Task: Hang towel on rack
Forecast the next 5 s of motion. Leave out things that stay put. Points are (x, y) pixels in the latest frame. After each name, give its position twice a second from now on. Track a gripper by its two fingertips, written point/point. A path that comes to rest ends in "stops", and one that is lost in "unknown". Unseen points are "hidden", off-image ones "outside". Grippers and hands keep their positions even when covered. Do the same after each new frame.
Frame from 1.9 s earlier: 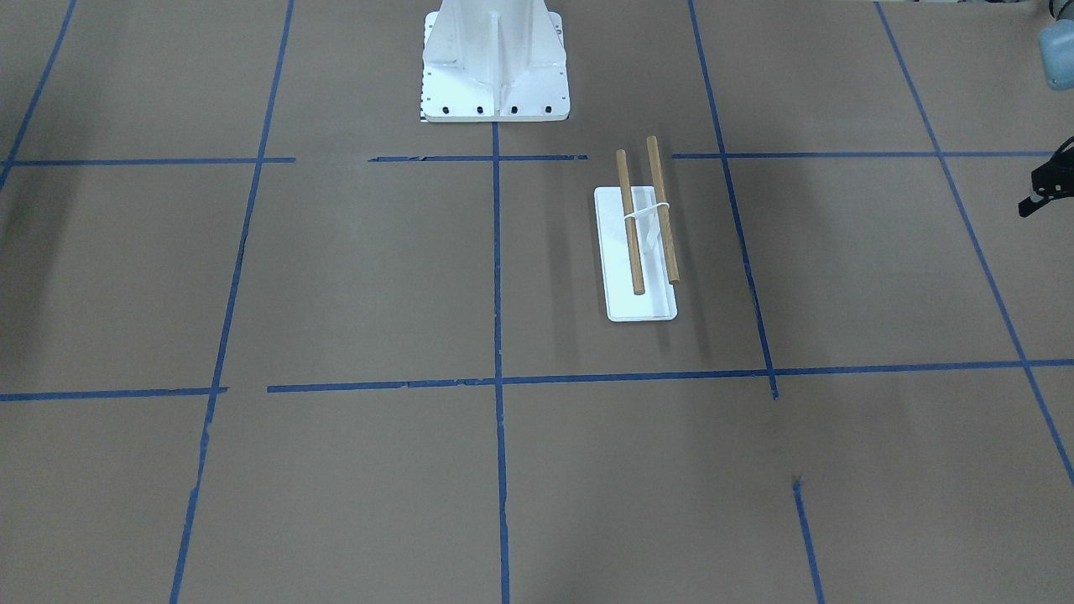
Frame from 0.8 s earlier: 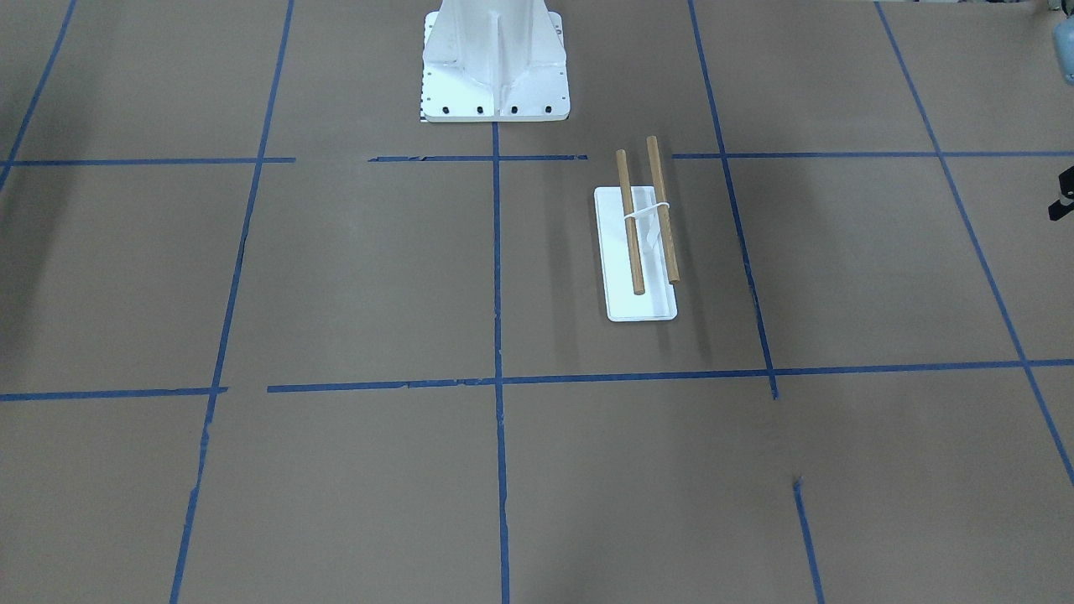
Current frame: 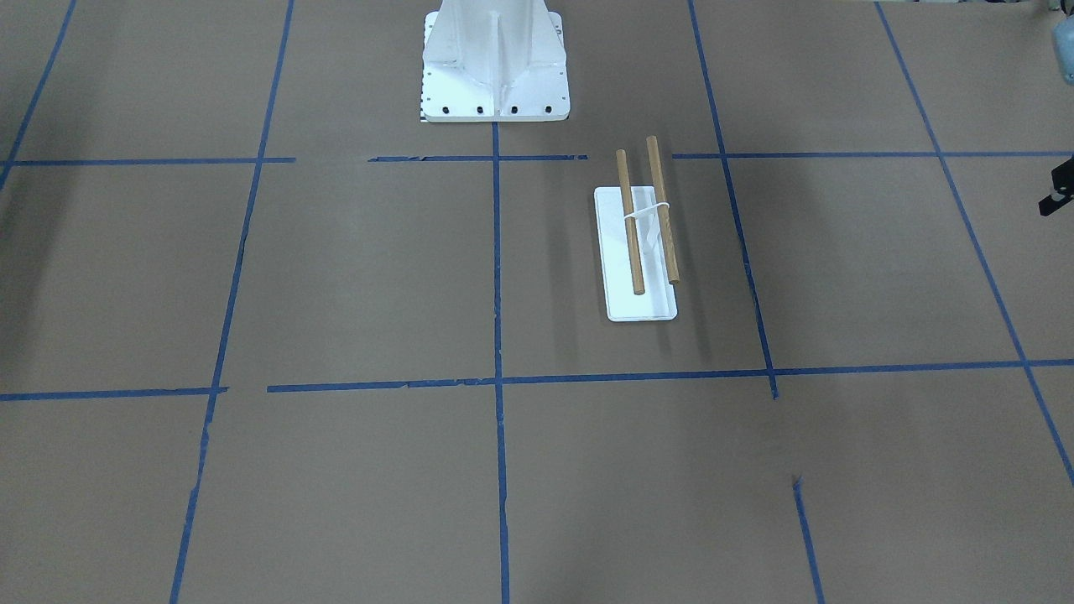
purple towel: hidden hidden hidden hidden hidden hidden hidden (7, 305) (75, 276) (203, 221) (313, 194)
robot's left gripper: outside/(1041, 212) outside/(1040, 212) outside/(1040, 212) outside/(1040, 212) outside/(1040, 212) outside/(1039, 212) outside/(1040, 212) outside/(1040, 213) outside/(1046, 230) outside/(1014, 226) (929, 207)/(867, 193)
robot's right gripper: outside outside outside outside outside outside outside outside outside (115, 145)/(113, 146) (281, 112)/(280, 113)

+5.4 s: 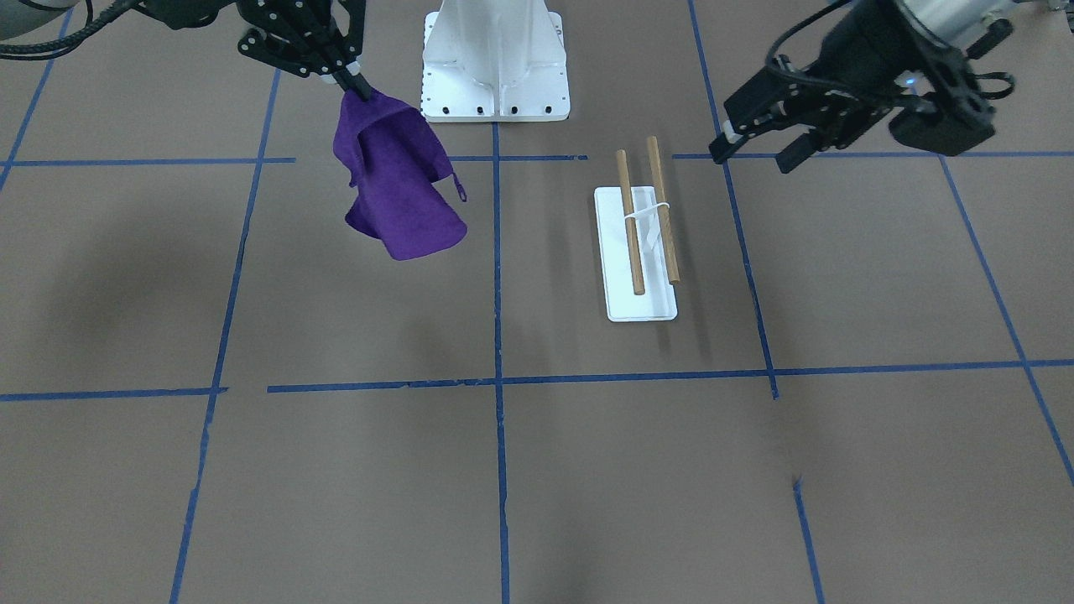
purple towel: (398, 176) (439, 156) (456, 154) (470, 153) (472, 152) (469, 151) (487, 154) (506, 157) (533, 169) (580, 204) (624, 228)
robot's left gripper: (782, 169)/(721, 158) (621, 125)/(555, 121) (533, 114)/(461, 117) (505, 103)/(435, 106) (472, 98)/(433, 98) (449, 96)/(448, 96) (450, 97)/(448, 97) (467, 98)/(465, 98) (531, 118)/(530, 118) (611, 167)/(610, 167) (681, 194)/(680, 194)
robot's right gripper: (364, 96)/(363, 96) (427, 76)/(426, 77) (445, 71)/(443, 71) (457, 61)/(456, 62) (460, 59)/(459, 60) (460, 57)/(459, 58) (461, 59)/(450, 66) (451, 48)/(389, 82) (385, 83)/(310, 112) (344, 114)/(268, 137) (342, 118)/(266, 140)

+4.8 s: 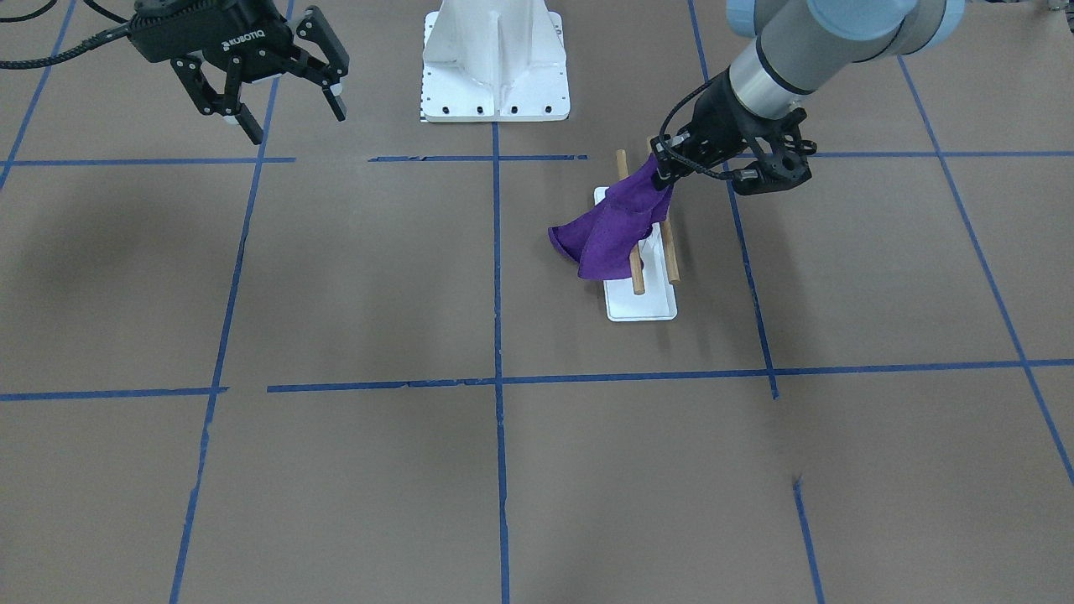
purple towel: (613, 228) (643, 228) stops
robot's left gripper: (657, 185)/(656, 185) (719, 206)/(718, 206) (727, 214)/(726, 214) (740, 234)/(731, 235) (779, 245)/(731, 254) (834, 260)/(775, 260) (996, 284)/(926, 273) outside outside outside outside
robot's right gripper: (342, 118)/(266, 139) (343, 119)/(266, 141) (342, 124)/(265, 145) (341, 124)/(264, 145) (337, 123)/(260, 145) (249, 168)/(166, 180) (61, 234)/outside outside outside outside outside

